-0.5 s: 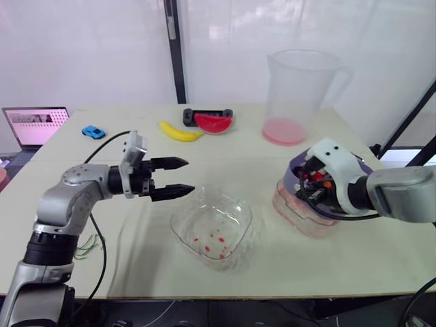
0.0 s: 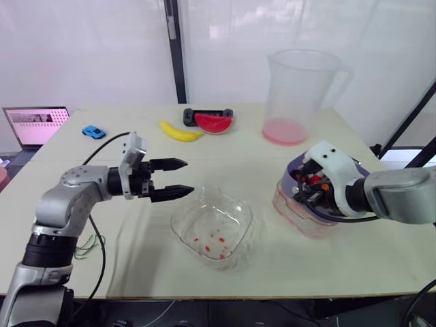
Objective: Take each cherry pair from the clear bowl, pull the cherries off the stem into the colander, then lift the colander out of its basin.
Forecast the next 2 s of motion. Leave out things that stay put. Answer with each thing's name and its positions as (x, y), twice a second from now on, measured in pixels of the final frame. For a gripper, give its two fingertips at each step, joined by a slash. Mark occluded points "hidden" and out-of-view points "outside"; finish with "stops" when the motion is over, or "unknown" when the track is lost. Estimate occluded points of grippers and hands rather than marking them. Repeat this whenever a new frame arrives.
purple colander with cherries: (323, 187) (296, 150) (240, 153) (236, 173) (240, 173)
left gripper: (194, 189)/(188, 163) (183, 187)/(173, 165) (166, 198)/(152, 174) (161, 197)/(146, 174) (156, 189)/(140, 168)
right gripper: (295, 198)/(298, 189) (274, 168)/(277, 159) (230, 173)/(231, 166) (230, 193)/(231, 187) (265, 155)/(272, 133)

